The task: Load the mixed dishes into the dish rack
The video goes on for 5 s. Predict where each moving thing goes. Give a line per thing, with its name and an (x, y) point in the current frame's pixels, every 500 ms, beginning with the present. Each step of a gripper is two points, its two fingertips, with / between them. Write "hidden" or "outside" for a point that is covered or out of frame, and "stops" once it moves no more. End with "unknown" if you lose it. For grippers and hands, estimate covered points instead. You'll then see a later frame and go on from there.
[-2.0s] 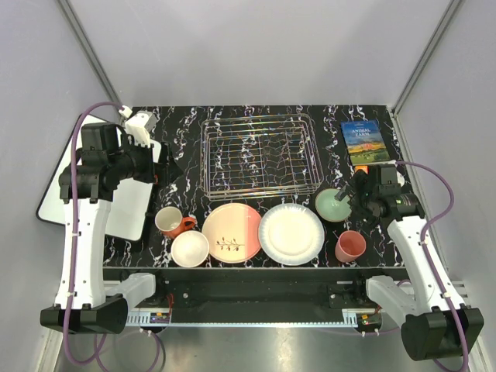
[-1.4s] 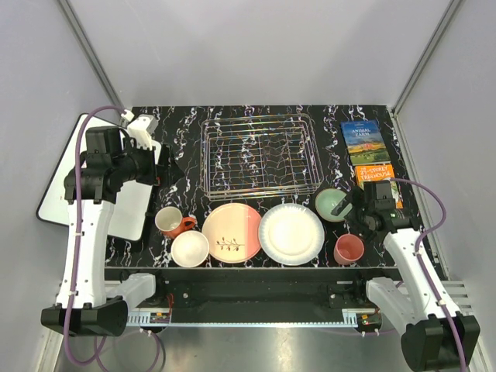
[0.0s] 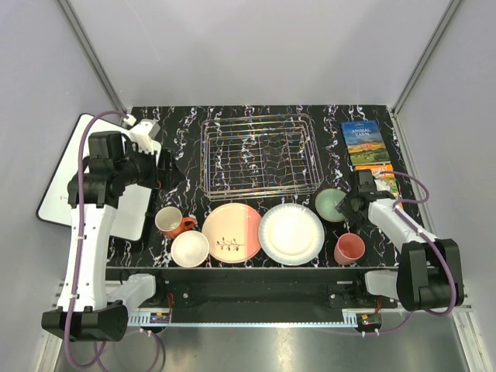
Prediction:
green bowl: (332, 205) (336, 203) (335, 157) (306, 126) (301, 128) (300, 132) (297, 137) (297, 139) (298, 140) (298, 140) hidden
robot's left gripper: (159, 170)/(184, 176) (156, 170)/(182, 176) (154, 169)/(181, 176) (150, 174)/(178, 181) (148, 180)/(176, 189) (147, 181)/(175, 189) (146, 181)/(174, 189) stops
robot's right gripper: (340, 212)/(351, 220) (349, 214)/(350, 215) (358, 164)/(359, 164) (322, 128)/(323, 128) (308, 122)/(309, 122) (307, 126)/(307, 126) (302, 130)/(303, 130) (301, 132)/(302, 131) (295, 129)/(304, 121) (303, 103)/(318, 94) (414, 19)/(473, 34)

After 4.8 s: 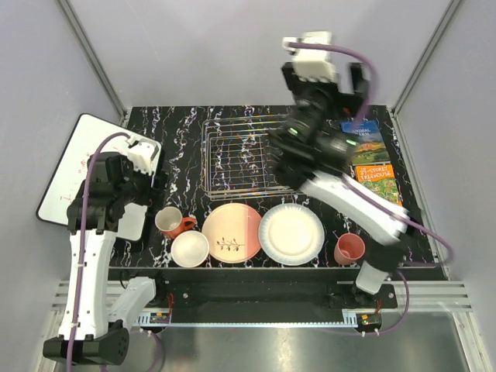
orange bowl with white inside: (190, 249) (190, 249) (190, 249) (190, 249) (190, 248) (189, 247) (192, 242) (195, 236) hidden (295, 141) (307, 143)
robot's left gripper: (140, 182)/(169, 191) (172, 204)/(191, 225) (182, 237)/(190, 264) (196, 236)/(202, 262) (204, 240)/(208, 265) (202, 241)/(206, 260) (200, 246)/(203, 255) (198, 251)/(198, 251) (230, 204)/(230, 204) (283, 139)/(284, 140) (321, 140)/(321, 140)
robot's right gripper: (327, 77)/(369, 79) (356, 43)/(403, 47) (326, 121)/(355, 129) (335, 124)/(362, 136) (341, 124)/(367, 137) (338, 126)/(364, 139) (338, 126)/(363, 140) (339, 127)/(364, 140) (338, 131)/(364, 145) (343, 139)/(368, 152) (345, 141)/(369, 154)

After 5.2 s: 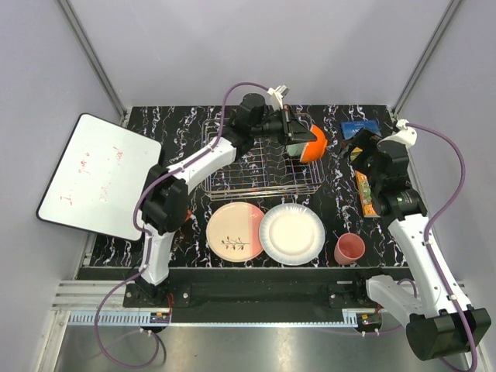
orange bowl with white inside: (313, 144) (306, 155) (306, 165) (306, 171) stops
white plate: (292, 234) (292, 234) (292, 234) (292, 234) (292, 234) (292, 234) (292, 234) (289, 231) (283, 226) (278, 222) (289, 217)
cream and pink plate: (236, 232) (236, 232) (236, 232) (236, 232) (236, 232) (236, 232) (236, 232) (234, 231) (229, 231) stops
robot's left gripper: (315, 137)/(315, 137) (309, 147)/(309, 146) (311, 161)/(311, 161) (304, 169)/(310, 163) (294, 166)/(305, 159) (258, 167)/(272, 179) (240, 179)/(253, 195) (239, 175)/(252, 192) (229, 166)/(245, 182) (202, 142)/(223, 153) (195, 153)/(217, 160)
robot's right gripper: (344, 142)/(368, 156) (341, 143)/(365, 156) (341, 143)/(365, 156) (341, 144)/(364, 157) (323, 170)/(344, 183) (312, 205)/(331, 219) (307, 218)/(325, 231) (307, 222)/(315, 228) (304, 216)/(304, 216) (299, 213)/(299, 213) (310, 207)/(310, 207)

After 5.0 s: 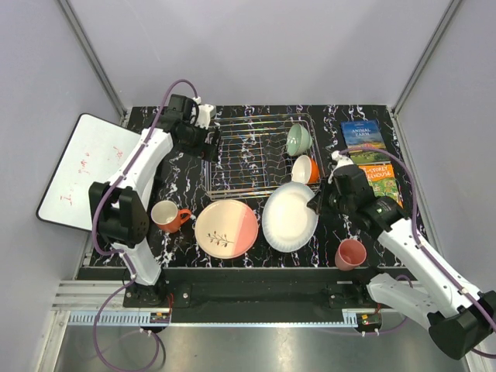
green bowl: (298, 140) (298, 140) (298, 140) (301, 140) (309, 148) (313, 156) stops
orange bowl with white inside: (305, 171) (305, 171) (305, 171) (310, 171) (313, 180) (312, 190) (309, 194) stops
white plate: (290, 217) (288, 165) (279, 123) (280, 110) (287, 107) (287, 114) (296, 123) (294, 126) (292, 129) (290, 132) (289, 133)
wire dish rack: (261, 157) (261, 157) (261, 157) (266, 157) (271, 162) (271, 166) stops
robot's left gripper: (194, 153)/(217, 160) (190, 156)/(213, 161) (195, 167)/(217, 172) (207, 168)/(218, 174) (211, 170)/(217, 173) (212, 170)/(217, 173) (212, 167)/(216, 169) (212, 167)/(217, 170) (209, 164)/(221, 172) stops
robot's right gripper: (310, 204)/(310, 204) (306, 151)/(306, 151) (287, 105)/(287, 105) (286, 97)/(286, 97) (293, 96)/(293, 96) (291, 101)/(291, 101) (300, 112)/(300, 112) (296, 119)/(296, 119) (294, 119)/(294, 119) (293, 118)/(294, 117) (293, 127)/(298, 116)

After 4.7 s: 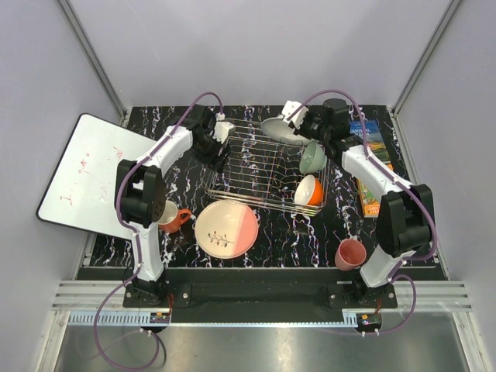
green bowl: (312, 158) (312, 158) (312, 157) (312, 157) (312, 157) (312, 157) (312, 156) (315, 152) (319, 145) stops
orange bowl with white inside: (308, 191) (308, 191) (308, 191) (308, 191) (308, 191) hidden (309, 189) (312, 183) (318, 176) stops
white plate: (289, 133) (290, 134) (290, 135) (292, 135) (293, 135) (293, 135) (294, 134) (297, 130) (301, 123) stops
wire dish rack: (269, 166) (269, 165) (269, 165) (269, 165) (269, 165) (269, 165) (270, 164) (273, 160) (278, 153) stops
robot's left gripper: (208, 164)/(222, 173) (209, 164)/(222, 174) (207, 161)/(222, 172) (199, 154)/(218, 167) (187, 153)/(208, 165) (191, 206)/(204, 221) (196, 205)/(211, 223) (197, 200)/(212, 218) (204, 202)/(218, 220) (205, 203)/(219, 221) (199, 191)/(217, 208)
robot's right gripper: (293, 121)/(295, 118) (291, 127)/(300, 111) (288, 124)/(303, 101) (292, 129)/(311, 106) (275, 138)/(300, 120) (261, 218)/(280, 210) (256, 221)/(276, 215) (254, 206)/(275, 202) (262, 202)/(281, 200) (252, 221)/(269, 217) (255, 222)/(273, 218)

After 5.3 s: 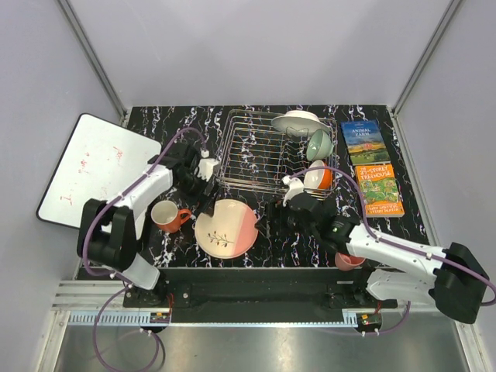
cream and pink plate: (226, 229) (226, 229) (228, 230) (232, 233) (237, 238) (236, 239) (235, 239) (234, 241) (230, 245) stops
robot's left gripper: (195, 203)/(213, 214) (197, 212)/(215, 222) (206, 212)/(222, 224) (213, 214)/(220, 221) (218, 218)/(218, 218) (218, 213)/(218, 213) (218, 213)/(218, 213) (218, 213)/(218, 213) (219, 215)/(219, 215) (218, 215)/(218, 215) (198, 146)/(217, 161)
robot's right gripper: (256, 225)/(275, 220) (258, 228)/(277, 222) (258, 229)/(277, 224) (254, 226)/(273, 223) (255, 227)/(272, 225) (255, 226)/(274, 223) (250, 222)/(267, 219) (242, 224)/(254, 220) (246, 232)/(251, 230) (249, 233)/(249, 233) (258, 227)/(258, 227)

